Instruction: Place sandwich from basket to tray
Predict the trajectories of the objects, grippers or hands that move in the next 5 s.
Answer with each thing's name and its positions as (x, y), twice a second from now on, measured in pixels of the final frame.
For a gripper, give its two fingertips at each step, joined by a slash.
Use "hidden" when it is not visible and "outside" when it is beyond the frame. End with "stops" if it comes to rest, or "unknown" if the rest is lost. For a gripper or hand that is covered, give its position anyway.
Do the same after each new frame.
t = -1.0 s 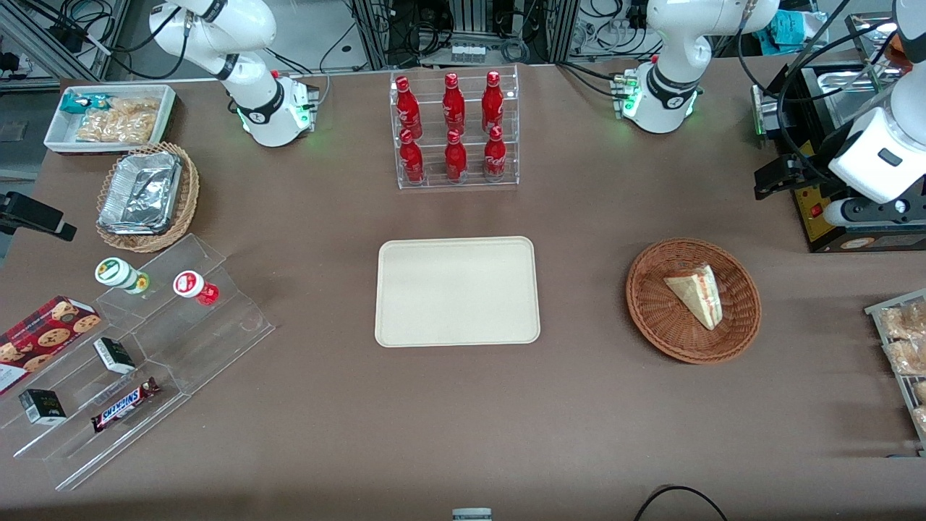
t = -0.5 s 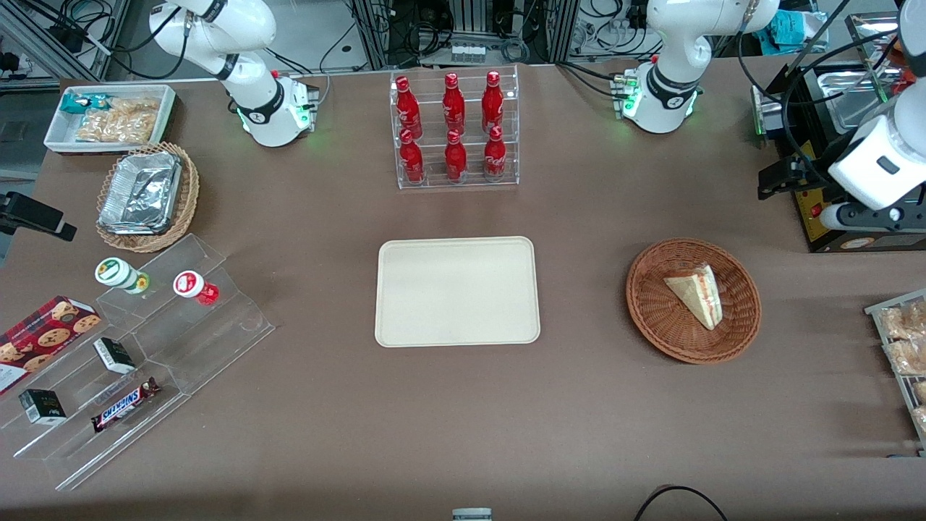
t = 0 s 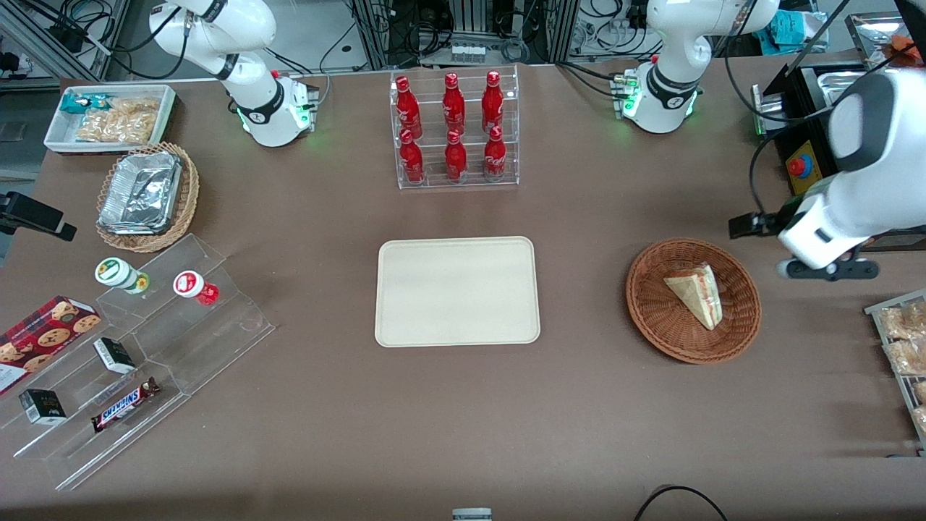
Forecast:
triangular sandwich: (697, 295) (697, 295) (697, 295) (697, 295) (678, 290) (653, 284) (581, 289) (504, 291) (465, 282) (458, 280) (457, 281)
gripper: (734, 233)/(783, 233) (702, 269)/(739, 253) (701, 288)/(725, 261) (691, 290)/(712, 264) (694, 281)/(700, 274) (674, 273)/(680, 268) (582, 267)/(588, 265) (497, 275)/(503, 274) (461, 263)/(466, 261) (455, 264)/(461, 262) (441, 269)/(471, 261)

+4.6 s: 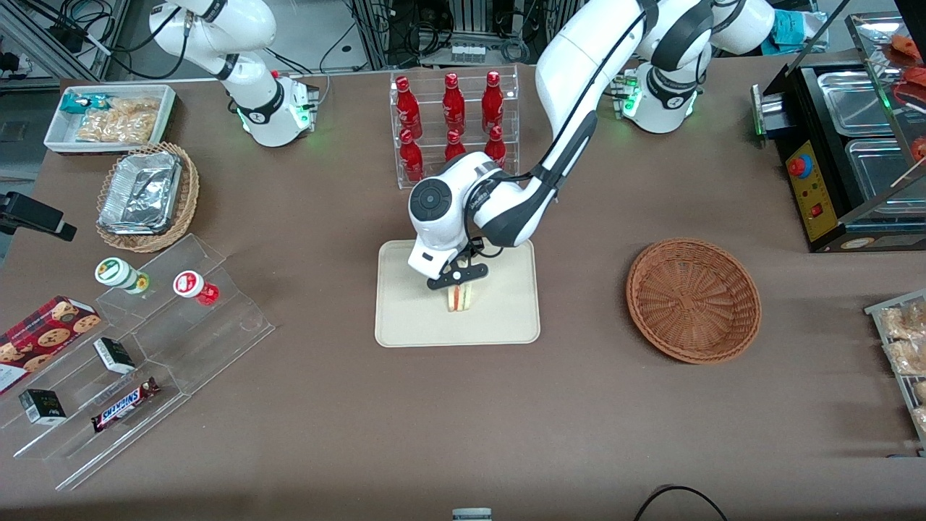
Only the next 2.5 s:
gripper: (453, 265)/(463, 262) (439, 272)/(475, 261) (487, 280)/(526, 262) (591, 284)/(635, 269) (662, 242)/(711, 235) (741, 206)/(798, 206)

